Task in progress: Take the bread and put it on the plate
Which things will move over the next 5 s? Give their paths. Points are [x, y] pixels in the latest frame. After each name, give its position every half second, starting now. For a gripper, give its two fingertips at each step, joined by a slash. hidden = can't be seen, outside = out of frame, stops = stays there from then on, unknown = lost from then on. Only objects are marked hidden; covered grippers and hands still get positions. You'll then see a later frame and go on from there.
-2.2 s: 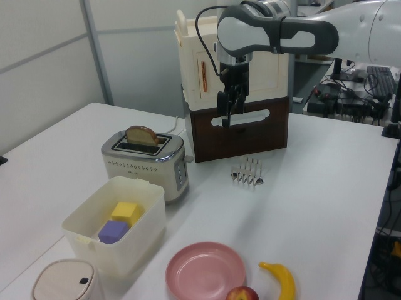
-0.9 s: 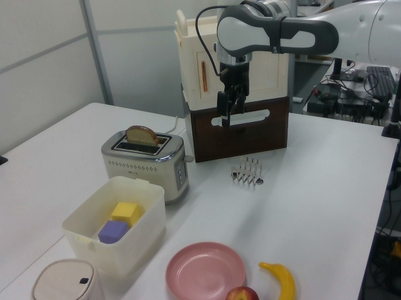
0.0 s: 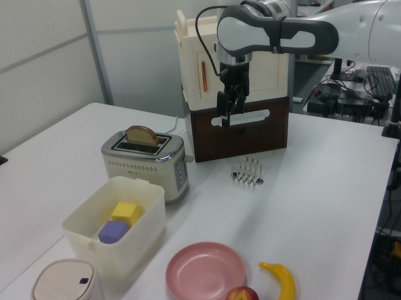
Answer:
slice of bread: [143, 145] [143, 145] [143, 145] [143, 145] [143, 145] [143, 145] [142, 145] [141, 142] [138, 125] [137, 96] [161, 125]
gripper: [240, 114]/[227, 126] [237, 112]/[223, 124] [223, 108]/[208, 121] [197, 104]/[180, 115] [177, 112]/[160, 122] [165, 123]/[147, 134] [158, 134]/[144, 144] [151, 135]/[149, 136] [146, 116]/[144, 117] [147, 84]/[145, 84] [171, 110]/[169, 110]

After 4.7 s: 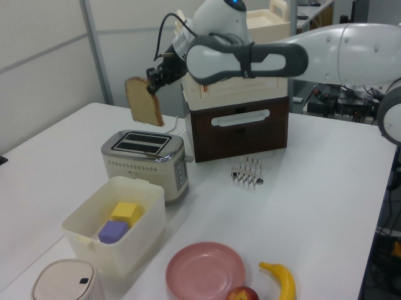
slice of bread: [143, 102] [172, 139] [180, 182] [187, 221] [192, 244] [196, 260] [178, 274] [160, 278] stops
gripper: [152, 90]/[150, 91] [177, 121]/[175, 122] [177, 164]/[175, 165] [183, 200]/[181, 201] [185, 221]/[184, 223] [188, 238]/[187, 239] [194, 236]/[188, 248] [201, 211]/[190, 229] [203, 195]/[190, 215] [192, 209]/[173, 228] [181, 244]/[156, 263]

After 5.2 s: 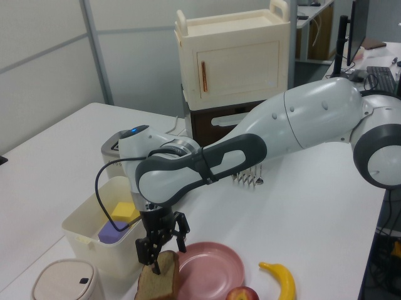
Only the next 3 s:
slice of bread: [158, 278] [155, 280] [157, 284] [156, 273] [167, 256] [187, 250] [204, 266]
gripper: [182, 252]/[157, 272] [178, 261]/[165, 272] [171, 265]/[170, 266] [168, 255]/[167, 255] [174, 228]/[173, 229] [195, 223]/[194, 224] [208, 209]/[198, 220]

